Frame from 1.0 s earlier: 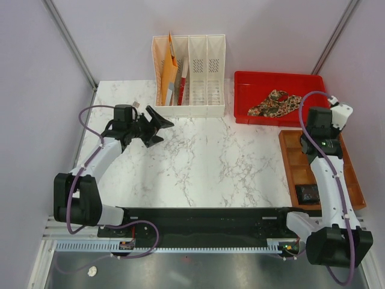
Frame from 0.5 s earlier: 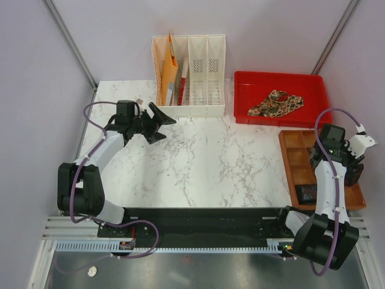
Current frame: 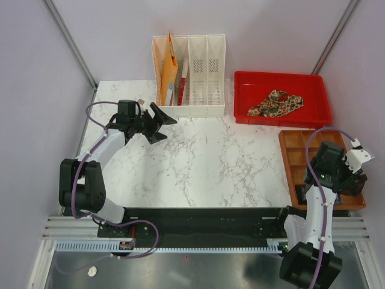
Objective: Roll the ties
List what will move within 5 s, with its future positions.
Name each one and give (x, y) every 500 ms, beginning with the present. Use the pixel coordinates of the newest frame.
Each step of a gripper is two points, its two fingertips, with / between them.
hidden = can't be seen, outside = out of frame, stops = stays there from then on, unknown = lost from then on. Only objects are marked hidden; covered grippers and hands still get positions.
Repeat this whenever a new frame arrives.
dark rolled tie: (354, 185) (358, 190) (355, 179) (351, 165) (342, 155) hidden hidden hidden hidden hidden hidden
robot's right gripper: (350, 178)/(354, 183) (353, 185)/(356, 189) (353, 179)/(357, 183) (347, 158)/(351, 162) (339, 142)/(342, 146) (328, 149)/(330, 153) (320, 148)/(321, 152) (317, 151)/(318, 154) (319, 154)/(320, 158) (321, 155)/(322, 160) (316, 151)/(324, 169)

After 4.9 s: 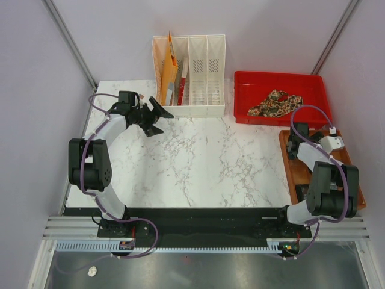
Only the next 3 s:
robot's left gripper: (163, 131)/(173, 117) (161, 130)/(170, 116) (151, 123)/(161, 112) (149, 123)/(160, 113) (148, 123)/(158, 113) stops
robot's right gripper: (316, 151)/(324, 169) (315, 136)/(325, 156) (314, 136)/(331, 152) (310, 149)/(330, 157) (312, 159)/(320, 162) (319, 159)/(322, 160) (317, 156)/(327, 160)

